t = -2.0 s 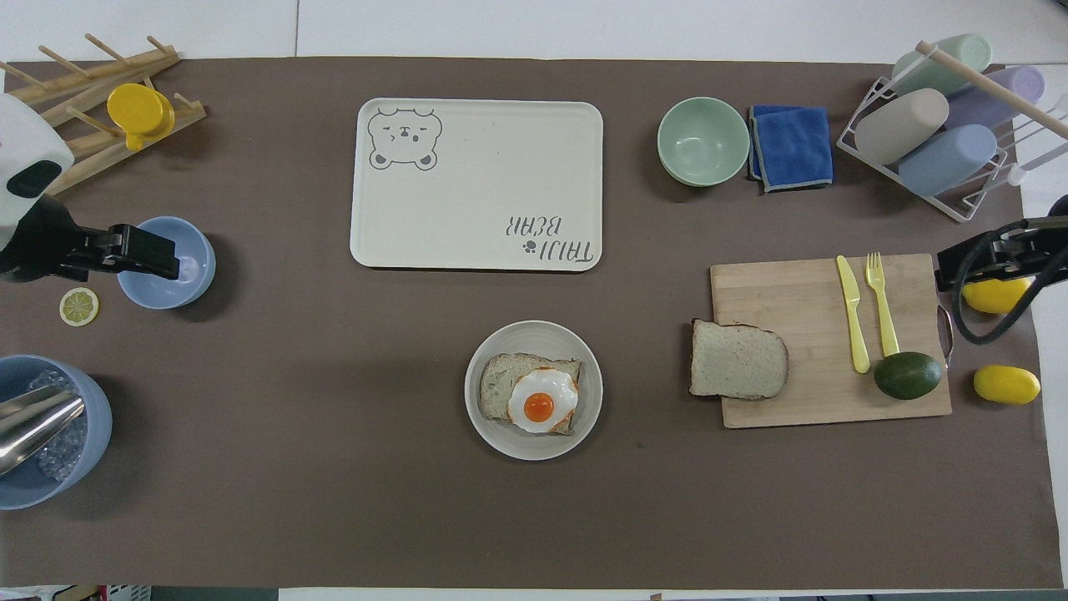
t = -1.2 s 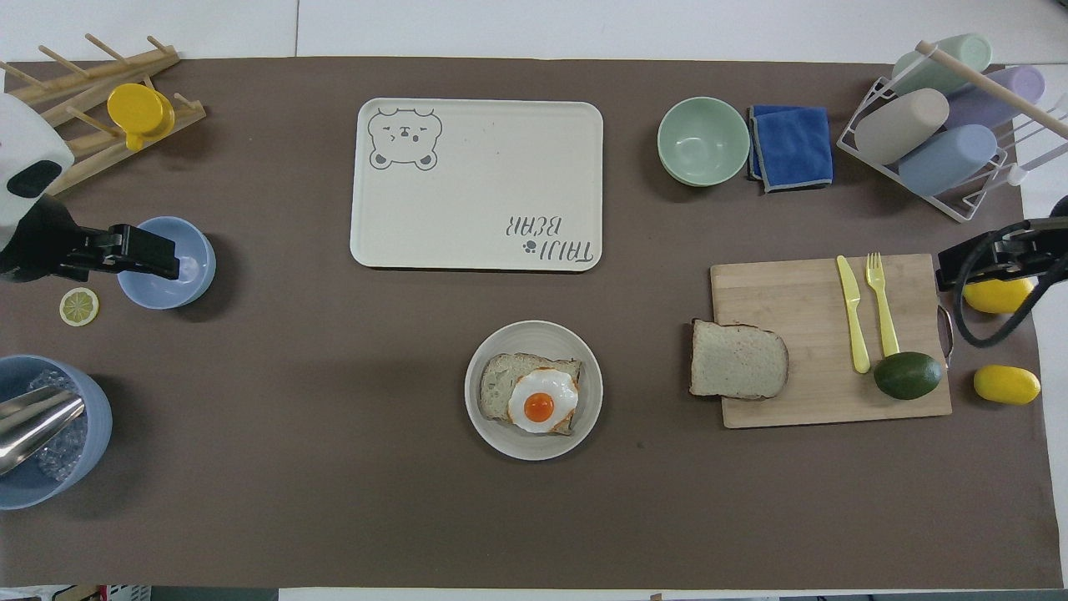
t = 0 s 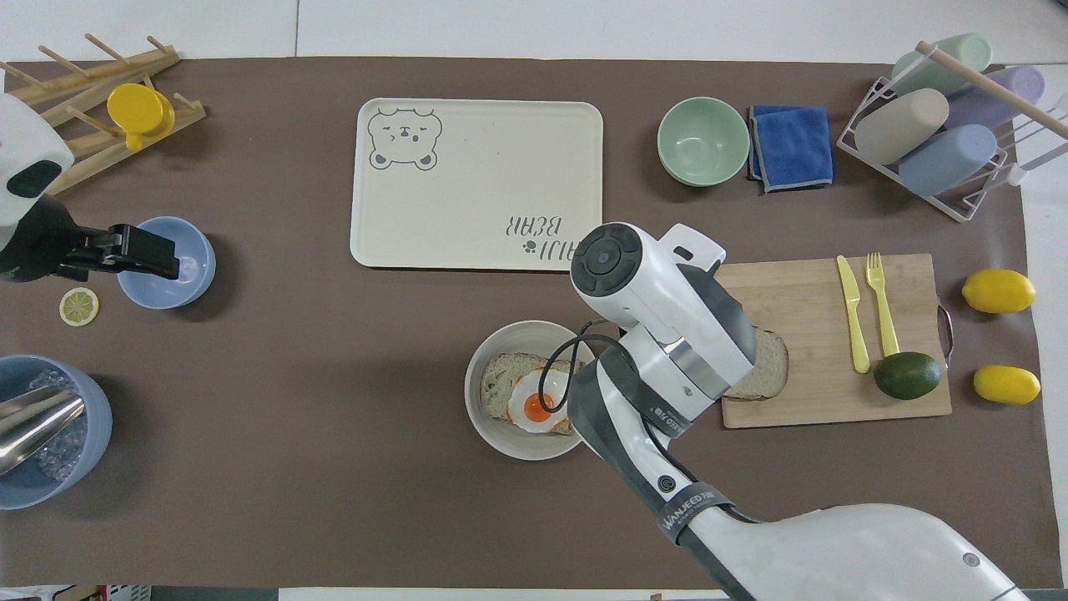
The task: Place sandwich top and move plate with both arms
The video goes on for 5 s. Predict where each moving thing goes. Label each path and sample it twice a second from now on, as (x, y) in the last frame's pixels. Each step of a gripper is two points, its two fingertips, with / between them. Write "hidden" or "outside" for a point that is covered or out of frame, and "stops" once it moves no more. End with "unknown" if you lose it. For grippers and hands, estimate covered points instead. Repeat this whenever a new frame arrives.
plain bread slice: (738, 361) (738, 361) (738, 361) (743, 361) (730, 356) (630, 354) (544, 377) (546, 376) hidden (542, 374) (542, 374)
robot's left gripper: (168, 267)/(82, 270) (168, 267)/(82, 270) (168, 267)/(82, 270) (168, 267)/(82, 270) (168, 267)/(82, 270) (168, 267)/(82, 270) (168, 267)/(82, 270) (168, 267)/(82, 270) (178, 269)/(93, 270) (241, 308)/(162, 306) (421, 346)/(355, 354)
robot's right gripper: (724, 323)/(662, 334) (726, 343)/(668, 353) (733, 352)/(682, 362) (740, 355)/(694, 365) (718, 360)/(710, 362) (603, 360)/(597, 363) (526, 387)/(522, 388) (519, 386)/(491, 396) (622, 318)/(549, 331) (879, 279)/(788, 285) (940, 298)/(848, 304)

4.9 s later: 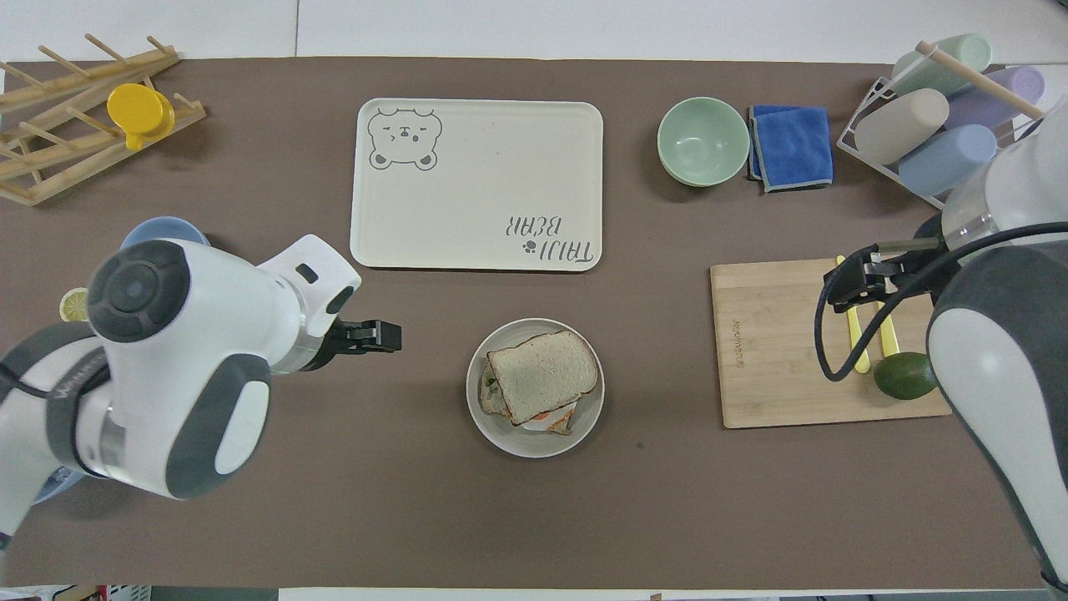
plain bread slice: (542, 374) (542, 374) (542, 374) (541, 376) (541, 376) (518, 330) (485, 247) (472, 173) (469, 164) stops
round white plate: (536, 387) (536, 387) (536, 387) (536, 390) (536, 390) (511, 346) (478, 267) (467, 193) (463, 182) stops
bread slice with egg topping: (529, 392) (529, 392) (529, 392) (527, 392) (526, 391) (502, 348) (468, 271) (457, 197) (454, 187) stops
fried egg: (542, 399) (542, 399) (542, 399) (540, 401) (539, 401) (518, 359) (490, 282) (474, 207) (468, 195) stops
robot's left gripper: (385, 340)/(317, 344) (470, 371)/(409, 376) (492, 393)/(442, 397) (483, 395)/(466, 396) (477, 395)/(472, 395) (447, 358)/(444, 358) (401, 260)/(398, 261) (398, 196)/(395, 197) (392, 173)/(389, 174) (401, 174)/(387, 176) (336, 139)/(282, 150)
robot's right gripper: (932, 297)/(840, 302) (981, 287)/(890, 297) (999, 285)/(907, 293) (1025, 277)/(933, 282) (1028, 277)/(936, 282) (1022, 275)/(929, 281) (1022, 274)/(929, 280) (1019, 274)/(926, 280) (1014, 273)/(921, 281) (1013, 272)/(921, 282) (998, 271)/(907, 284)

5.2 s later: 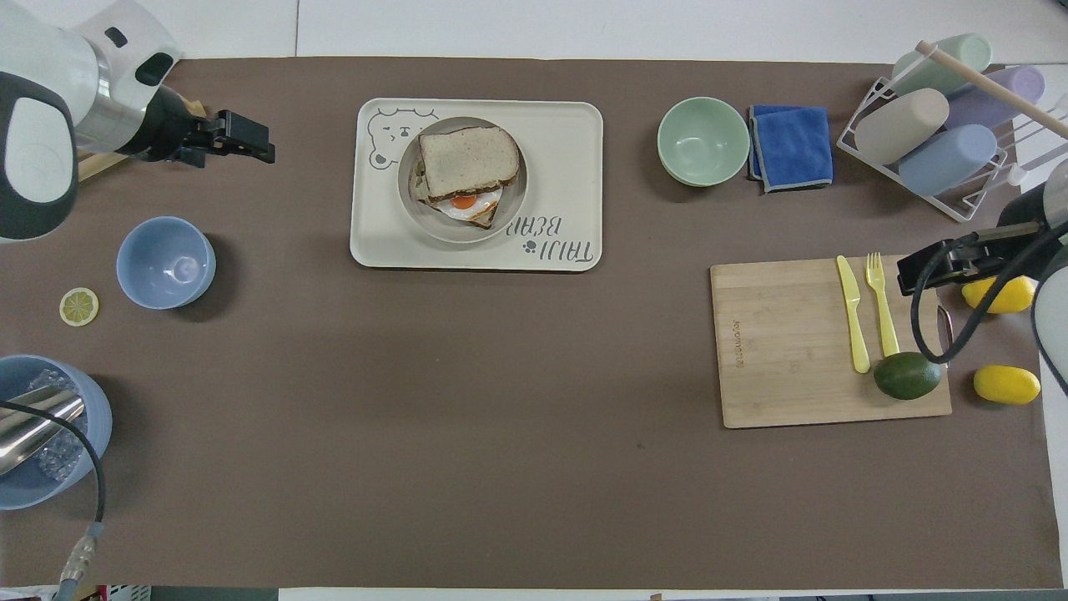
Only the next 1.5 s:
robot's left gripper: (265, 151)/(200, 156) (158, 237)/(71, 236) (136, 290)/(49, 294) (151, 272)/(67, 276)

